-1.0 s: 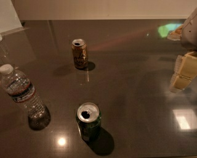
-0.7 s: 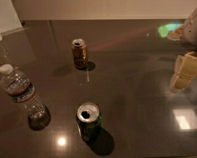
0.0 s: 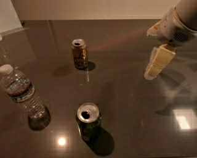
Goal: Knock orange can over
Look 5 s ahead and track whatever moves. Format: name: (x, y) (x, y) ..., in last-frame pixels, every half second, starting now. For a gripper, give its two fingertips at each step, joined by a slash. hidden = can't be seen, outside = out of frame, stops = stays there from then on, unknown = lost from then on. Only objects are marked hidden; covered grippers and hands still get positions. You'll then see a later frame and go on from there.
orange soda can: (80, 54) (80, 54) (80, 54) (80, 54) (80, 54) (81, 53) (82, 53) (86, 53) (97, 54) (106, 60) (112, 64)
robot gripper: (148, 78)/(148, 33) (124, 70)/(128, 30) (101, 65)/(107, 29) (82, 65)/(90, 32) (69, 66)/(79, 36) (70, 62)/(79, 39) (72, 58)/(78, 42) (76, 55)/(81, 45) (87, 58)/(90, 48) (97, 65)/(99, 54) (103, 70)/(104, 58)

